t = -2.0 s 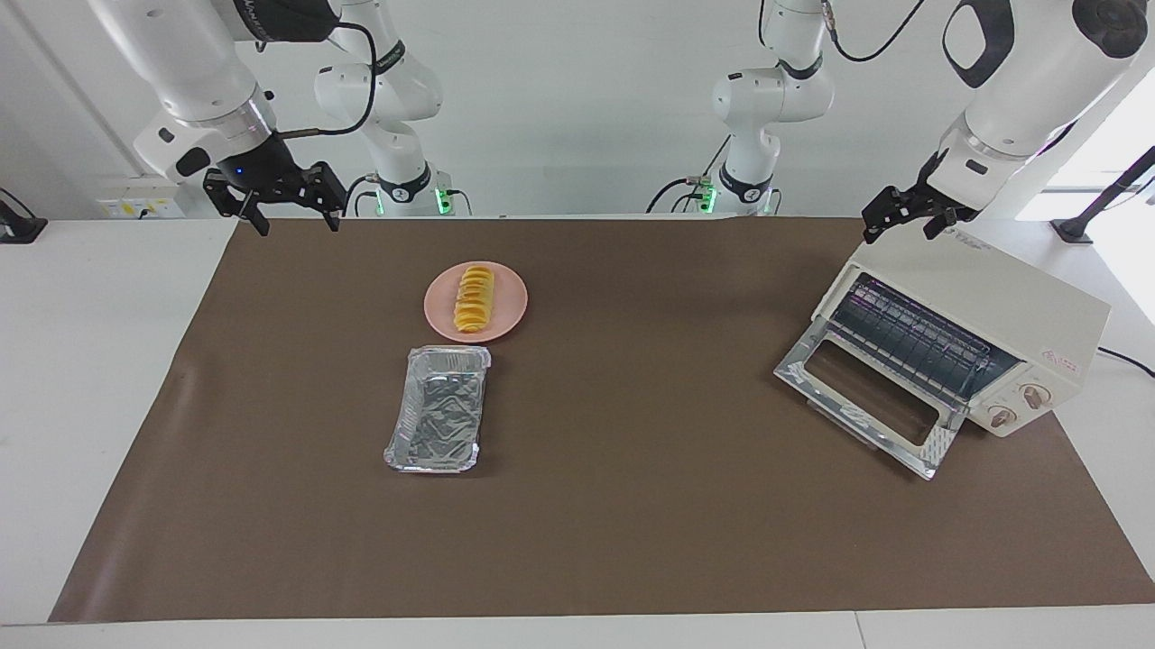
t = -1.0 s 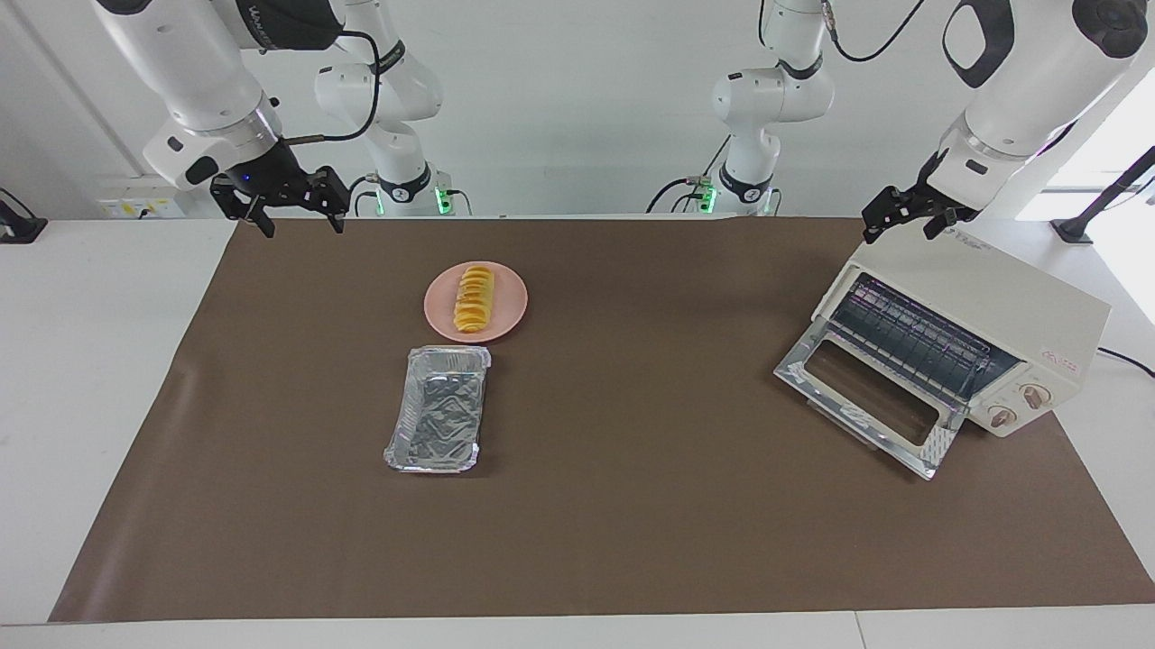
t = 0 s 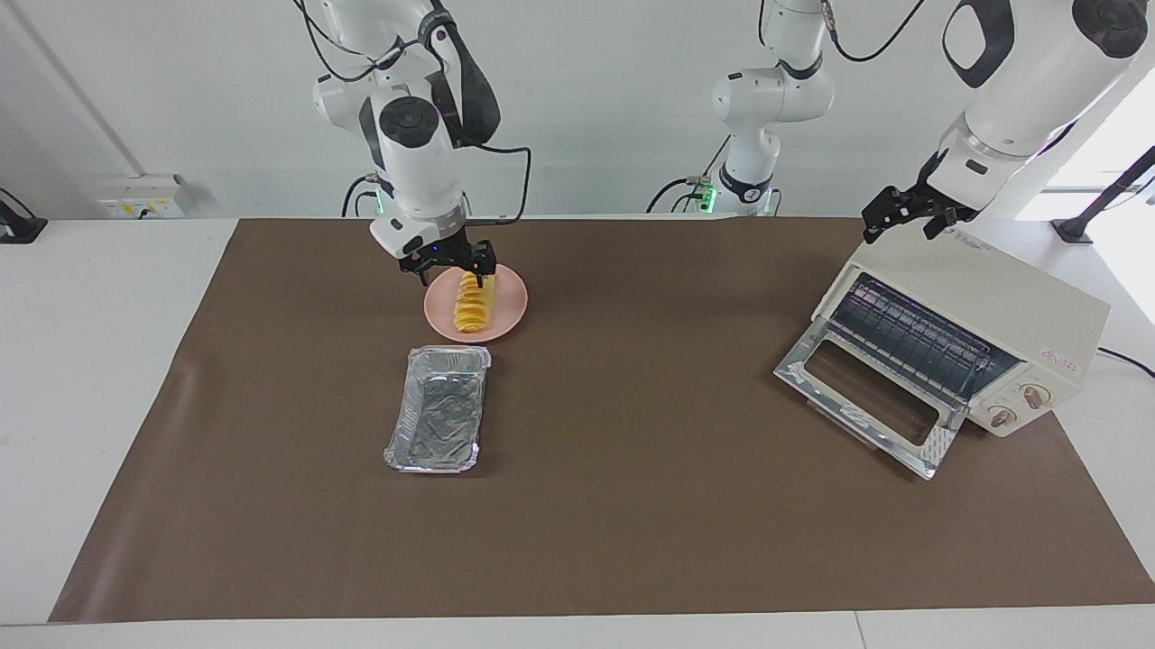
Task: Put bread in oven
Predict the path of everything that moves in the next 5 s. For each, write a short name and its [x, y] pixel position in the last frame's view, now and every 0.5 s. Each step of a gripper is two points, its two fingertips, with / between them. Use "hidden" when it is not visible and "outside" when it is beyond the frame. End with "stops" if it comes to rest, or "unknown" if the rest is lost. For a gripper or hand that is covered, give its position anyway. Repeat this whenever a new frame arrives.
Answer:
yellow ridged bread: [475, 299] [475, 299] [475, 299] [476, 299] [479, 301] [458, 330] [444, 367] [430, 400] [435, 413] [440, 419] [440, 421]
robot's right gripper: [426, 282]/[477, 284] [444, 308]/[490, 310] [449, 312]/[495, 312] [468, 316]/[484, 316] [480, 314]/[485, 314] [457, 341]/[463, 341] [441, 387]/[447, 387] [421, 418]/[427, 417] [428, 435]/[433, 433] [431, 437]/[450, 433] [402, 426]/[455, 414]

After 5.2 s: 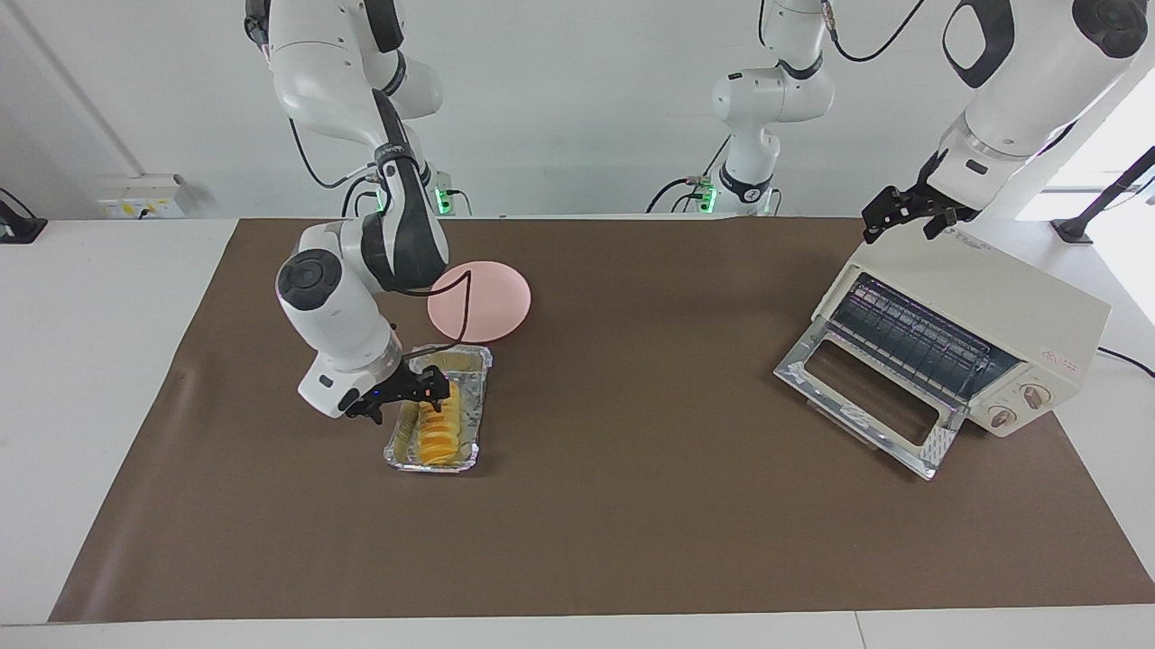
yellow ridged bread: [440, 422] [440, 422] [438, 421] [435, 418] [433, 415] [482, 386] [605, 355] [648, 375] stops
aluminium foil tray: [439, 409] [439, 409] [437, 408] [438, 405] [440, 400] [489, 370] [615, 339] [658, 361] stops
robot's left gripper: [873, 238]/[929, 233] [873, 238]/[929, 233] [873, 238]/[929, 233] [873, 238]/[929, 233] [873, 238]/[929, 233] [873, 238]/[929, 233] [873, 238]/[929, 233] [873, 238]/[929, 233] [873, 238]/[929, 233] [870, 234]/[927, 229] [809, 240]/[868, 242]
robot's right gripper: [382, 420]/[437, 409] [372, 420]/[424, 408] [386, 415]/[413, 409] [403, 413]/[403, 413] [399, 407]/[399, 406] [440, 375]/[441, 375] [571, 341]/[572, 341] [620, 365]/[621, 365] [615, 372]/[620, 371] [592, 355]/[636, 354] [470, 328]/[525, 332]

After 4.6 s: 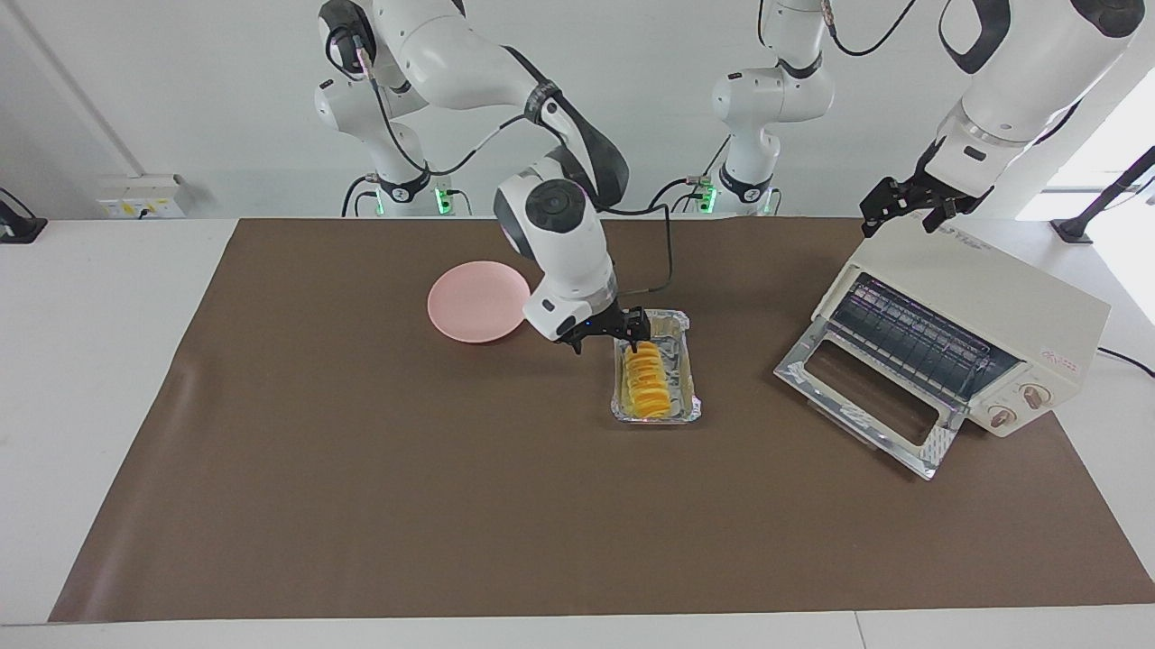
yellow ridged bread: [646, 379] [646, 379] [646, 379] [646, 379] [646, 379] [646, 379] [647, 379] [669, 383] [758, 393] [854, 392] [899, 377]
aluminium foil tray: [653, 366] [653, 366] [653, 366] [653, 366] [653, 366] [653, 366] [654, 367] [676, 372] [762, 378] [850, 376] [895, 364]
robot's left gripper: [871, 232]/[928, 227] [780, 253]/[839, 255] [641, 348]/[696, 346] [602, 346]/[653, 348] [597, 353]/[639, 353] [602, 357]/[631, 357] [616, 357]/[617, 357] [632, 356]/[633, 356] [708, 364]/[708, 363] [823, 373]/[823, 372] [864, 365]/[865, 364]
robot's right gripper: [580, 351]/[631, 350] [440, 322]/[496, 326] [307, 292]/[368, 284] [259, 247]/[325, 238] [246, 241]/[312, 234] stops

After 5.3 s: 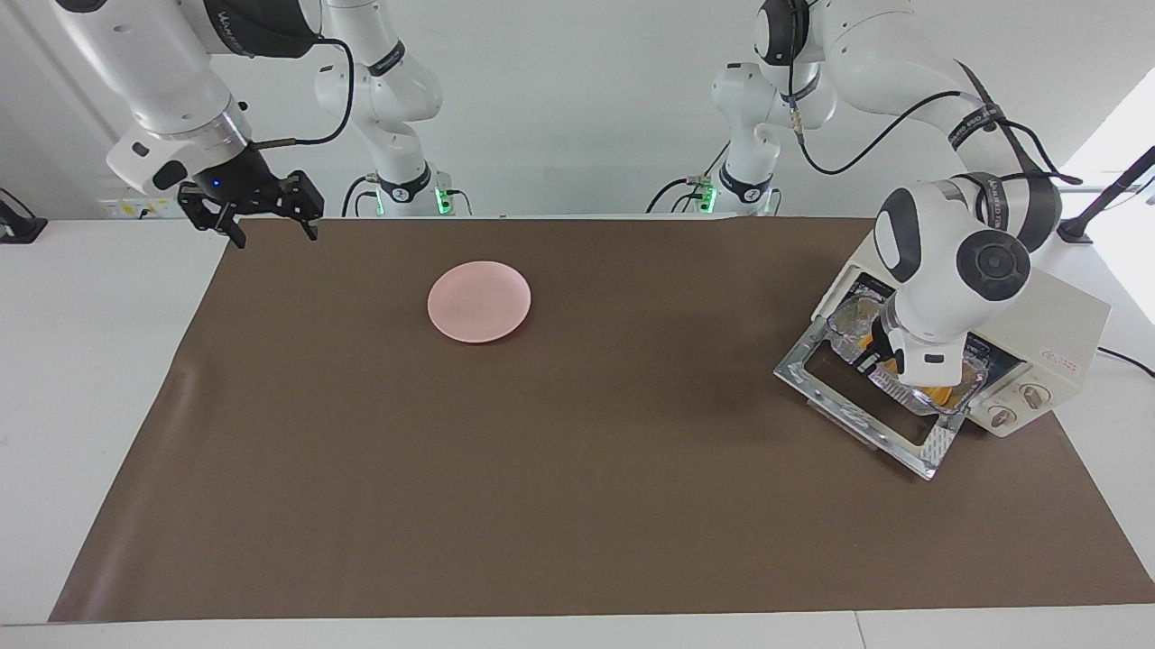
robot's left gripper: [869, 362]/[869, 361] [876, 347]/[877, 346] [875, 339]/[875, 339] [879, 342]/[880, 342] [883, 343]/[884, 342] [883, 344]/[888, 337] [873, 360]/[905, 325] [881, 368]/[920, 330] [900, 297]/[955, 276] [887, 265]/[946, 258] [881, 246]/[940, 242]

